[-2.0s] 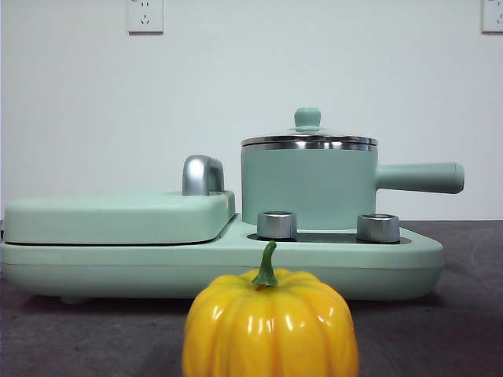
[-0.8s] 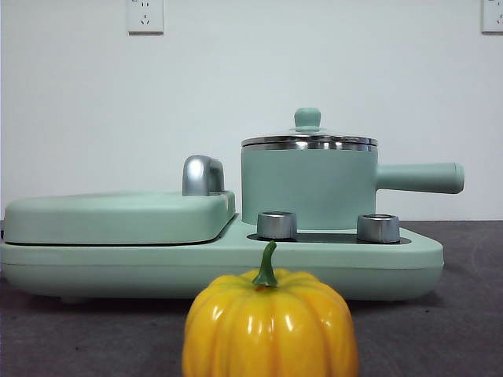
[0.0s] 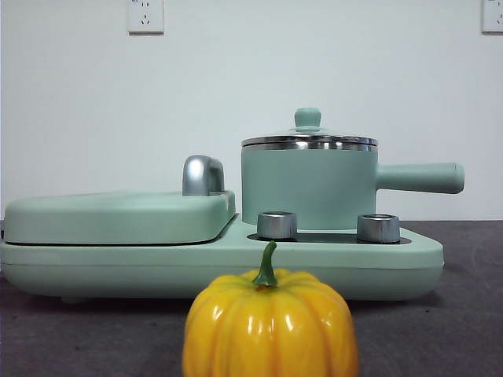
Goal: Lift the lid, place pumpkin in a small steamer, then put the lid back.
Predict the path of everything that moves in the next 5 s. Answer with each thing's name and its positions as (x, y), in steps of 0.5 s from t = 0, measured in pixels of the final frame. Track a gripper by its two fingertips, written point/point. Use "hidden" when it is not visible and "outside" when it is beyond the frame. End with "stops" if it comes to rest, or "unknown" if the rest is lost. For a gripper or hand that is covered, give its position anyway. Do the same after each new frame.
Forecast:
glass lid with green knob: (310, 132) (310, 132) (310, 132) (310, 132) (310, 132) (310, 132) (310, 132) (310, 132) (312, 128) (305, 100) (257, 64)
left gripper: outside outside (207, 7)/(254, 2) (269, 71)/(319, 41) (296, 103)/(345, 87) (298, 118)/(347, 102) (300, 129)/(348, 115) (310, 129)/(335, 122) (315, 123)/(331, 119) (309, 92)/(326, 87) (263, 54)/(279, 47)

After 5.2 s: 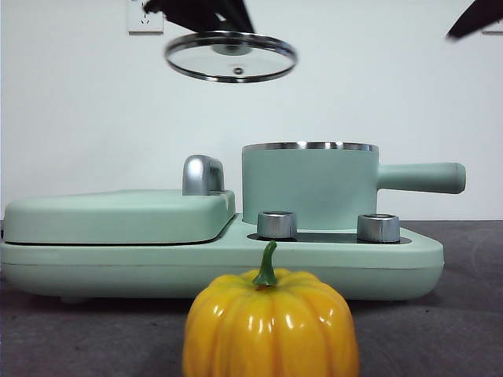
glass lid with green knob: (231, 52) (181, 45) (150, 47) (142, 49) (134, 49) (126, 50) (125, 51) (125, 51) (125, 51) (135, 50) (150, 48)
yellow toy pumpkin: (270, 328) (270, 328) (270, 328) (275, 329) (289, 221) (305, 93) (307, 153) hidden hidden hidden hidden
left gripper: (238, 42)/(254, 35) (189, 36)/(205, 29) (158, 38)/(174, 32) (149, 40)/(165, 34) (142, 41)/(157, 36) (134, 42)/(149, 37) (133, 43)/(149, 38) (133, 43)/(149, 38) (133, 43)/(149, 38) (143, 42)/(159, 37) (159, 40)/(175, 35)
right gripper: (389, 0)/(449, 38) (259, 112)/(358, 159) (201, 262)/(325, 267) (198, 363)/(332, 342) (230, 252)/(334, 249) (267, 103)/(333, 124) (279, 166)/(334, 170) (275, 197)/(333, 198) (265, 177)/(324, 179) outside outside

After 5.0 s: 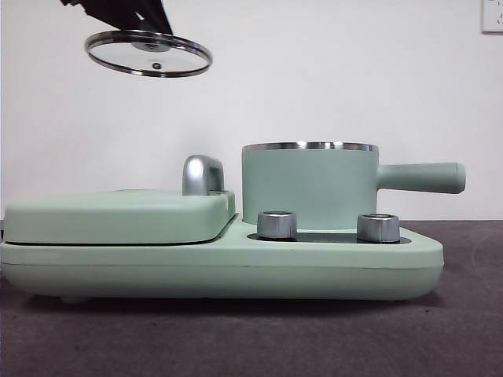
glass lid with green knob: (149, 49) (192, 41) (233, 42) (266, 69) (296, 105) (302, 111) (309, 122) (310, 129) stops
left gripper: (157, 41)/(174, 35) (200, 31)/(217, 23) (242, 30)/(259, 21) (273, 56)/(290, 49) (299, 94)/(315, 88) (305, 102)/(322, 96) (311, 113)/(328, 107) (313, 124)/(330, 120) (313, 128)/(330, 124) (299, 129)/(345, 121) (246, 87)/(290, 63)

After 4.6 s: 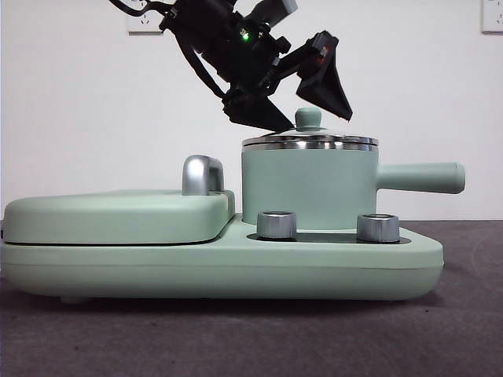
left gripper: (295, 130)/(350, 120) (232, 74)/(273, 47) (155, 35)/(181, 0) outside outside outside outside outside outside outside outside

